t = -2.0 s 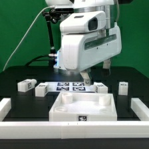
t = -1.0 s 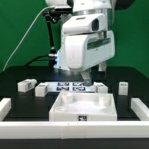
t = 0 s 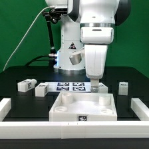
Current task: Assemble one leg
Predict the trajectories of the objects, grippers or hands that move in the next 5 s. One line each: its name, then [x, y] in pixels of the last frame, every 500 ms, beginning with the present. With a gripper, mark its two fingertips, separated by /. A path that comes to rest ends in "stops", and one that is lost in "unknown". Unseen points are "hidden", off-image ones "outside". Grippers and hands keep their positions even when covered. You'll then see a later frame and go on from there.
white square tabletop: [84, 108] [84, 108] [84, 108] [84, 108] [84, 108] [84, 108] [89, 108] [97, 109] [101, 110] [109, 111] [109, 111]
gripper: [94, 92]/[94, 86] [91, 94]/[90, 87] [90, 96]/[89, 89] [88, 102]/[87, 94] [87, 103]/[87, 97] [87, 100]/[87, 100] [87, 100]/[87, 100] [92, 102]/[92, 101] [94, 102]/[94, 101] [102, 104]/[102, 103] [103, 106]/[101, 102]

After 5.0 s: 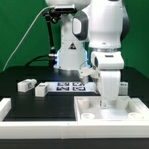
gripper: [103, 106]/[101, 102] [104, 108]/[100, 100] [106, 92]/[103, 86] [105, 82]/[104, 77] [98, 83]/[111, 79] [109, 82]/[128, 80] [111, 82]/[131, 81] [111, 82]/[131, 82] [114, 79]/[134, 79] [111, 83]/[130, 82] [111, 88]/[130, 88]

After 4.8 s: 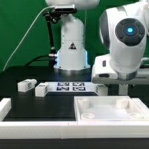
white table leg with tags: [123, 88] [122, 88] [122, 84] [121, 76] [121, 68] [120, 66] [119, 65] [127, 69] [134, 76] [135, 81] [136, 90]
gripper: [112, 87]/[130, 87] [115, 88]/[129, 88] [118, 88]/[126, 88] [115, 81]/[123, 81] [114, 64]/[123, 63] [114, 69]/[123, 68] [112, 63]/[122, 62] [116, 66]/[126, 65] [129, 75]/[140, 74] [127, 79]/[137, 78] [134, 92]/[145, 91]

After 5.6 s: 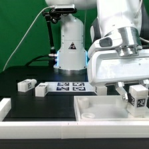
gripper: [130, 101]/[141, 100] [124, 103]/[147, 100] [124, 95]/outside [124, 90]/outside [124, 95]/outside [128, 96]/[146, 92] [130, 95]/[143, 93] [129, 94]/[142, 95] [130, 93]/[138, 96] [123, 93]/[148, 97] [124, 95]/outside

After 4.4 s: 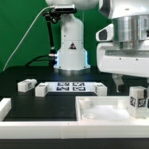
gripper: [126, 93]/[144, 97] [124, 94]/outside [122, 96]/outside [128, 96]/[145, 95] [130, 96]/[143, 98] [132, 95]/[141, 98] [126, 94]/[148, 100] [123, 96]/outside [126, 97]/outside [131, 97]/[146, 96] [132, 97]/[145, 97]

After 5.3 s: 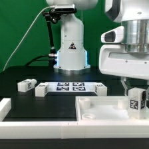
white square tabletop: [111, 112] [111, 112] [111, 112] [111, 112] [109, 112] [107, 112] [110, 111] stops
gripper: [132, 96]/[144, 99] [133, 96]/[142, 99] [124, 95]/outside [122, 97]/outside [122, 99]/[148, 97] [129, 98]/[140, 97] [132, 98]/[145, 99] [131, 97]/[142, 99] [132, 97]/[142, 99] [125, 96]/outside [127, 97]/outside

